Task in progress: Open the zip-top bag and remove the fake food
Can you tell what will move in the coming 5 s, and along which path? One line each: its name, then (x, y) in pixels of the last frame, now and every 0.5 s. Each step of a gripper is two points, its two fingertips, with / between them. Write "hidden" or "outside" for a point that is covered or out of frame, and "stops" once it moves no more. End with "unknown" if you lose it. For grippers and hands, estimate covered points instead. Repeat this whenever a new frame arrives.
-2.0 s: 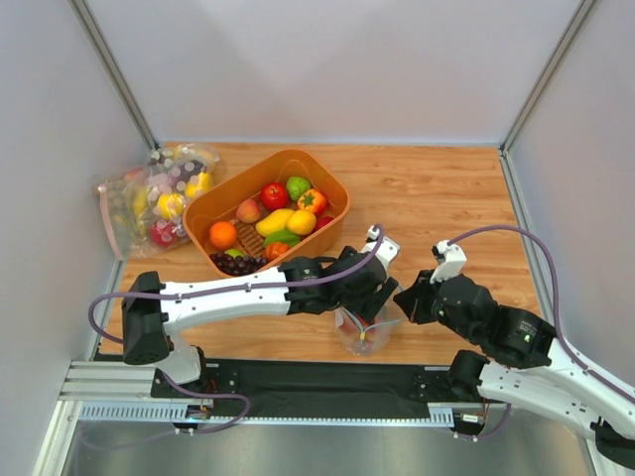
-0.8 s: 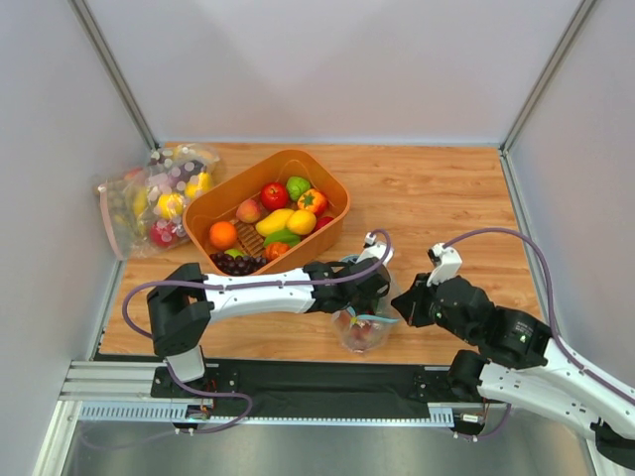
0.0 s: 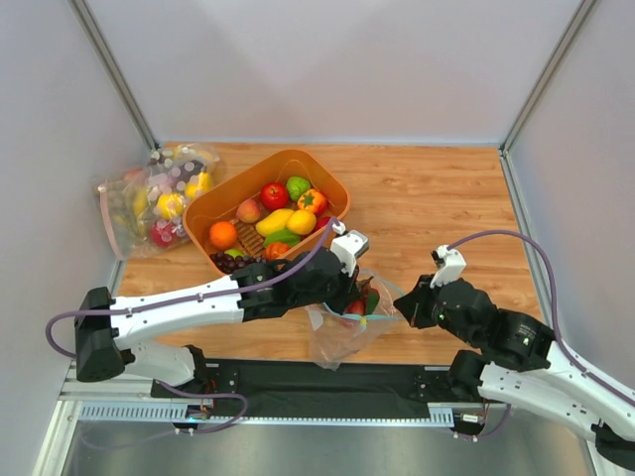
clear zip-top bag with blue seal: (351, 317) (350, 321) (355, 320) (357, 320) (353, 320) (352, 317) (354, 317) (358, 317) (359, 317) (358, 317) (371, 311)
red lychee bunch with leaves: (359, 302) (358, 307) (360, 313) (359, 300) (363, 277) (368, 256) (348, 236) (282, 216) (253, 223) (257, 228) (258, 228)
dark green avocado: hidden hidden hidden hidden (333, 312) (332, 311) (331, 309) (331, 309) (331, 309) (330, 310) (355, 308)
robot's left gripper: (359, 295)/(359, 295) (356, 302)/(356, 302) (358, 310)/(358, 310) (351, 290)/(351, 290) (357, 264)/(357, 264) (361, 238)/(361, 238) (356, 209)/(356, 209) (269, 181)/(269, 181) (232, 221)/(238, 221) (209, 221)/(243, 219) (228, 224)/(263, 231)

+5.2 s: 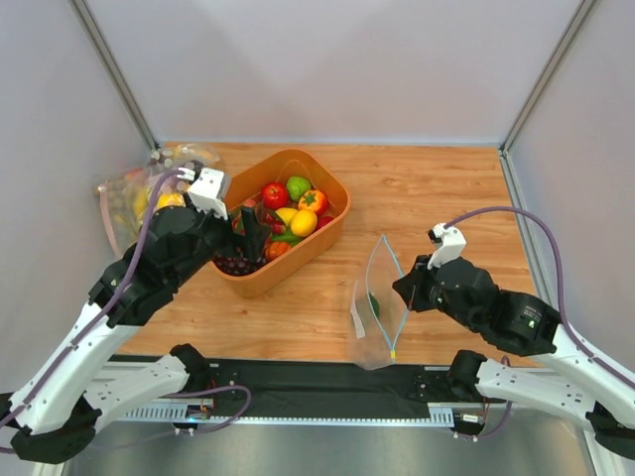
dark green avocado: (369, 306) (383, 308) (381, 311) (383, 313) hidden hidden hidden hidden hidden hidden hidden
robot's left gripper: (236, 216)/(271, 227) (335, 247)/(364, 278) (371, 270)/(392, 293) (377, 296)/(394, 315) (374, 303)/(391, 319) (369, 307)/(388, 322) (366, 308)/(385, 324) (365, 306)/(384, 323) (367, 305)/(387, 323) (369, 304)/(389, 323) (374, 296)/(396, 316)
robot's right gripper: (395, 283)/(395, 283) (387, 283)/(387, 283) (389, 288)/(389, 288) (392, 290)/(392, 290) (387, 289)/(387, 289) (393, 291)/(393, 291) (406, 286)/(433, 286) (412, 293)/(433, 296) (400, 298)/(416, 302) (404, 305)/(406, 305) (401, 308)/(403, 308)

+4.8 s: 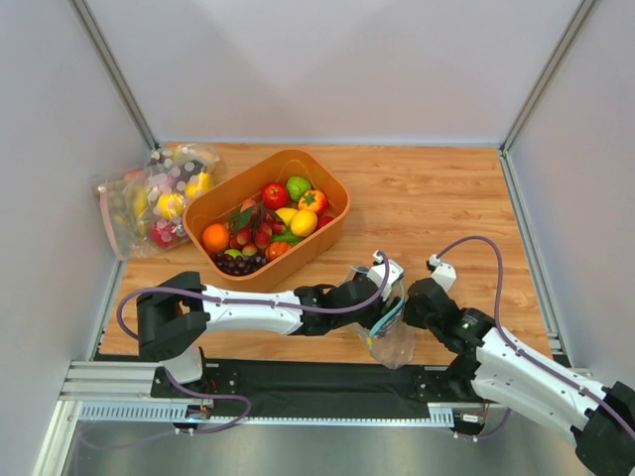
clear zip-top bag with blue seal: (382, 317) (385, 314) (383, 319) (383, 314) (381, 312) (378, 313) (375, 313) (372, 314) (368, 314) (366, 309) (364, 304)
robot's left gripper: (373, 298)/(395, 318) (372, 296)/(394, 316) (368, 305)/(389, 327) (370, 301)/(390, 324) (369, 297)/(390, 321) (360, 293)/(380, 319) (352, 292)/(373, 318) (357, 300)/(365, 312) (349, 295)/(364, 319) (346, 292)/(365, 319) (345, 285)/(364, 309)
robot's right gripper: (402, 308)/(404, 308) (401, 307)/(401, 307) (406, 305)/(406, 305) (400, 297)/(405, 298) (388, 290)/(399, 292) (383, 295)/(393, 297) (382, 294)/(393, 296) (383, 295)/(395, 296) (380, 294)/(392, 296) (374, 295)/(388, 296) (365, 297)/(377, 298)

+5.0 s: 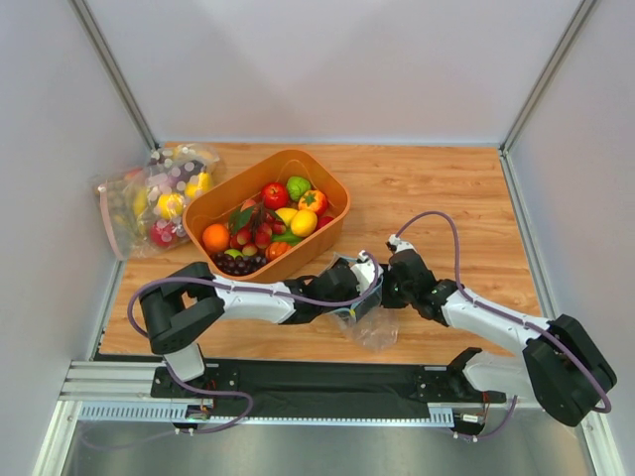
clear zip-top bag with blue seal: (364, 303) (365, 303) (362, 308) (361, 304) (359, 307) (357, 310) (362, 317) stops
dark green avocado: hidden hidden (337, 295) (291, 286) (246, 258) (245, 228) (254, 237) (268, 245) stops
robot's left gripper: (344, 285)/(364, 309) (343, 290)/(358, 309) (337, 288)/(352, 309) (297, 284)/(313, 305) (241, 255)/(265, 270) (235, 229)/(260, 236) (239, 232)/(264, 240) (237, 233)/(268, 243) (223, 233)/(257, 242) (196, 259)/(232, 266) (178, 267)/(217, 272)
robot's right gripper: (364, 297)/(377, 297) (364, 296)/(375, 296) (372, 298)/(380, 299) (378, 302)/(386, 303) (385, 298)/(395, 299) (392, 295)/(402, 296) (395, 282)/(412, 284) (399, 277)/(425, 280) (414, 271)/(443, 274) (437, 261)/(474, 264) (452, 268)/(491, 271)

